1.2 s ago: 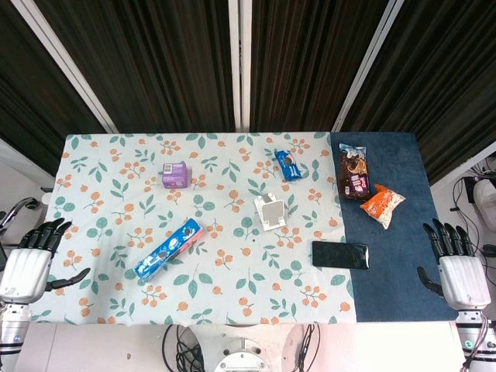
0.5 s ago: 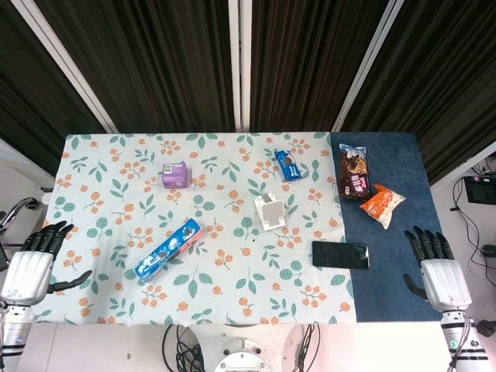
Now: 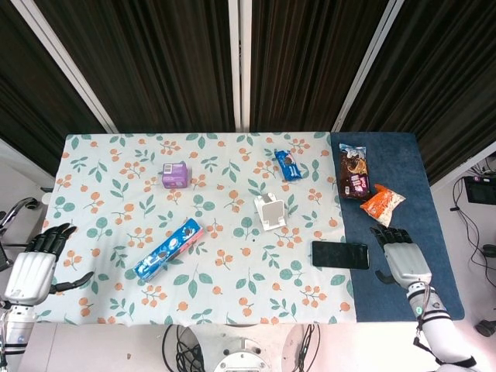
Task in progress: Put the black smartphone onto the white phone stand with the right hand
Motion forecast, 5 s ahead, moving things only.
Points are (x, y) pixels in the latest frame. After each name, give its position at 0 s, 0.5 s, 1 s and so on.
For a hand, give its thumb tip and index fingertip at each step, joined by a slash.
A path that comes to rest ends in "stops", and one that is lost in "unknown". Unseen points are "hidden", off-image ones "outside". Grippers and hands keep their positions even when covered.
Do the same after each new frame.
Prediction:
black smartphone: (340, 255) (340, 255) (340, 255) (340, 255) (339, 253) (340, 250) (342, 245) (338, 230) (331, 206) (319, 202) (301, 201)
right robot hand: (377, 271)/(371, 229) (355, 276)/(349, 231) (346, 272)/(339, 231) (345, 270)/(339, 237) (345, 267)/(339, 238) (345, 264)/(340, 235) (346, 260)/(341, 230) (345, 245)/(338, 214) (340, 215)/(318, 195) (332, 203)/(301, 193) (317, 197)/(283, 192)

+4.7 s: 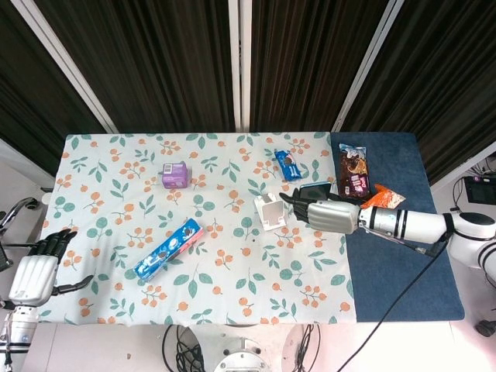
black smartphone: (313, 202) (292, 201) (284, 203) (279, 205) (276, 207) stops
left robot hand: (93, 276)/(77, 232) (88, 277)/(71, 233) (88, 276)/(72, 232) (88, 276)/(72, 232) (87, 276)/(70, 232) (85, 275)/(69, 232) (84, 275)/(68, 232) (83, 277)/(66, 233) (83, 276)/(66, 232) stops
right robot hand: (329, 199)/(295, 193) (309, 196)/(275, 191) (300, 198)/(267, 194) (296, 200)/(262, 196) (293, 201)/(259, 198) (291, 202)/(258, 199) (291, 199)/(247, 198) (288, 197)/(244, 197) (300, 177)/(278, 182) (353, 204)/(354, 190) (422, 263)/(437, 217)

